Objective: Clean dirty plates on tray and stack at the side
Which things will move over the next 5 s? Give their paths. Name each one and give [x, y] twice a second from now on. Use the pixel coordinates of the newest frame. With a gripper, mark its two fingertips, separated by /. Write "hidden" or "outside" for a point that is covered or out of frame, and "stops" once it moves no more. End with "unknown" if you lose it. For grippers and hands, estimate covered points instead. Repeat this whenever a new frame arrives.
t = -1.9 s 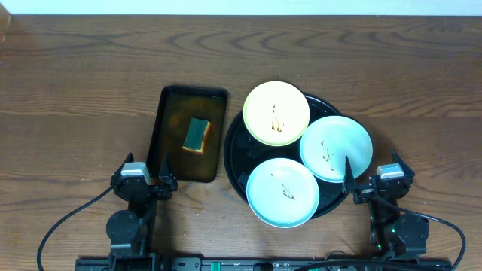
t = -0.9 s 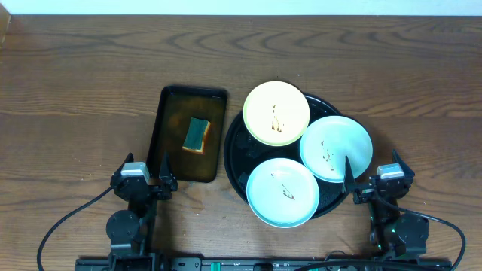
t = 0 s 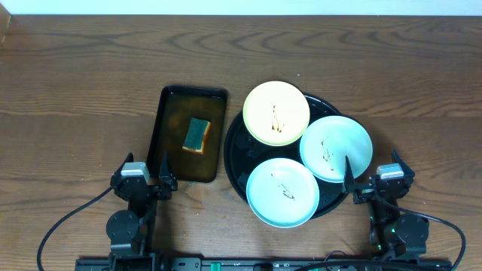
robot's left gripper: [133, 155]/[165, 153] [133, 155]/[165, 153] [139, 162]/[169, 159] [137, 163]/[168, 159] [144, 154]/[175, 150] [146, 128]/[173, 124] [174, 124]/[197, 126] [188, 139]/[203, 141] [194, 137]/[196, 138] [191, 139]/[193, 139] [191, 140]/[192, 140]
robot's right gripper: [347, 157]/[389, 151] [348, 157]/[390, 151] [351, 159]/[393, 156] [351, 154]/[392, 151] [337, 149]/[375, 145] [345, 144]/[384, 145] [346, 143]/[384, 145] [346, 143]/[384, 145] [349, 145]/[385, 147] [354, 148]/[378, 151] [357, 151]/[373, 153]

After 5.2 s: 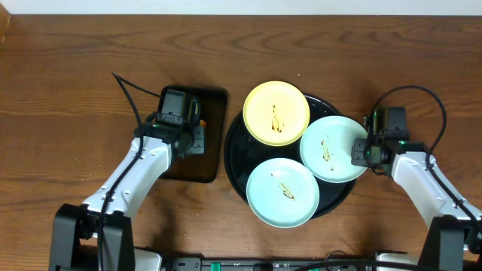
green and orange sponge: [195, 134] [194, 126] [193, 120] [193, 114] [212, 115] [270, 118] [320, 140] [333, 155] [329, 155] [315, 135] [306, 126]
yellow plate: [276, 114] [273, 114] [272, 114] [270, 114] stops
robot's left gripper: [191, 140]/[192, 140] [190, 118]/[191, 118] [187, 100]/[189, 100] [191, 124]/[193, 124] [203, 123]/[205, 123] [269, 115]/[271, 115] [321, 148]/[323, 149] [330, 160]/[332, 161] [327, 162]/[328, 162] [307, 134]/[308, 134] [298, 129]/[299, 130]

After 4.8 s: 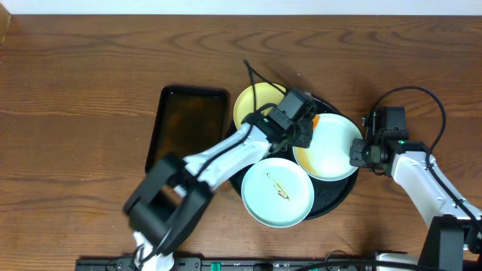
green and orange sponge: [306, 126] hidden hidden hidden [185, 115] stops
pale green plate: [328, 147] [328, 147] [329, 146] [337, 140] [345, 135] [340, 130] [331, 124] [354, 120] [404, 126] [403, 132] [404, 134]
robot's left gripper: [303, 131]/[305, 131] [252, 127]/[254, 127] [193, 112]/[195, 111] [181, 115]/[182, 115] stops
robot's right gripper: [361, 154]/[362, 154] [354, 149]/[365, 151] [358, 151]/[358, 151] [361, 144]/[361, 144] [381, 130]/[381, 130] [352, 120]/[352, 120] [352, 112]/[352, 112] [388, 114]/[388, 114] [443, 136]/[443, 136] [441, 135]/[448, 140] [372, 109]/[384, 111]

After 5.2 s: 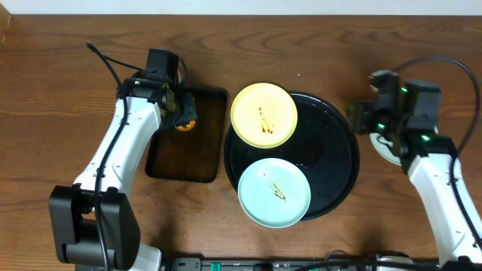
green and orange sponge: [185, 115] [189, 117] [202, 118] [230, 112] [276, 119] [306, 144] [306, 149] [292, 135] [278, 120] [219, 120] [200, 118]
yellow plate: [264, 115] [264, 115] [266, 116] [284, 133] [296, 139] [296, 140] [297, 141] [296, 140] [296, 140] [293, 139] [301, 128]
light blue plate: [274, 193] [274, 193] [274, 193] [279, 199] [279, 203] [279, 204] [279, 205] [279, 205] [279, 205] [282, 204] [285, 203]
robot's left gripper: [182, 117]/[184, 116] [187, 117]/[188, 117] [200, 119]/[202, 119] [227, 115]/[228, 115] [275, 127]/[276, 127] [307, 151]/[309, 151] [303, 150]/[304, 150] [281, 129]/[283, 129] [267, 122]/[269, 123] [202, 118]/[203, 118] [196, 118]/[198, 118]
robot's right gripper: [340, 104]/[356, 103] [296, 114]/[309, 112] [296, 120]/[300, 120] [317, 132]/[317, 132] [329, 139]/[329, 139] [329, 140]/[329, 140] [330, 143]/[330, 143] [330, 144]/[330, 144] [329, 144]/[331, 145] [324, 139]/[325, 139] [332, 119]/[332, 119]

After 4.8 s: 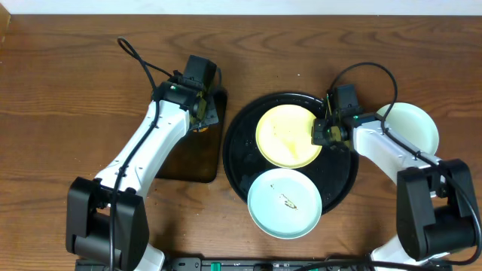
green and orange sponge: [200, 118] [200, 118] [200, 118] [200, 118] [200, 118] [200, 118] [206, 123] [217, 131] [237, 142] [257, 150] [280, 154]
yellow plate: [289, 136] [319, 117] [312, 111] [317, 105] [376, 109] [405, 125] [408, 135] stops
light blue plate: [285, 203] [285, 202] [285, 202] [285, 202] [285, 202] [285, 202] [285, 202] [284, 199] [283, 179] [282, 163] [283, 163]
robot's left gripper: [196, 118]/[198, 118] [196, 118]/[198, 118] [196, 118]/[198, 118] [196, 118]/[198, 118] [196, 118]/[198, 118] [196, 118]/[198, 118] [196, 119]/[197, 119] [215, 132]/[217, 132] [245, 150]/[246, 150] [252, 149]/[253, 149] [280, 154]/[282, 155]
robot's right gripper: [322, 133]/[322, 133] [351, 105]/[351, 105] [330, 97]/[330, 97] [341, 94]/[341, 94] [420, 108]/[420, 108] [447, 126]/[451, 128] [389, 120]/[402, 126] [318, 175]/[332, 176] [315, 200]/[318, 200] [315, 159]/[315, 159] [315, 161]/[315, 161]

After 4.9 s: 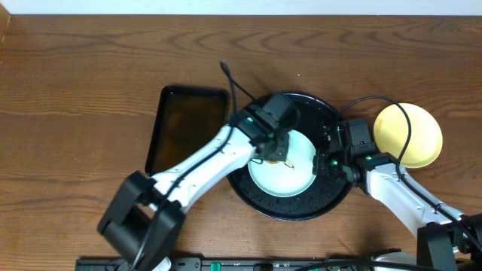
green and orange sponge: [276, 150] [298, 172] [285, 156] [250, 144] [214, 133] [188, 131] stops
light blue plate: [282, 163] [284, 165] [284, 166] [285, 166] [286, 166] [286, 166] [286, 166] [284, 166] [291, 145] [301, 133] [308, 121]
robot's left gripper: [273, 150]/[274, 150] [296, 174]/[297, 175] [279, 156]/[280, 156] [257, 146]/[259, 146] [207, 119]/[209, 119] [177, 134]/[190, 132] [166, 127]/[193, 123] [168, 132]/[196, 128] stops
robot's right gripper: [315, 161]/[315, 161] [316, 162]/[316, 162] [317, 167]/[317, 167] [319, 164]/[320, 164] [319, 163]/[322, 164] [319, 163]/[322, 164] [317, 161]/[322, 162] [316, 162]/[316, 162] [323, 137]/[323, 137] [349, 108]/[349, 108] [325, 102]/[325, 102]

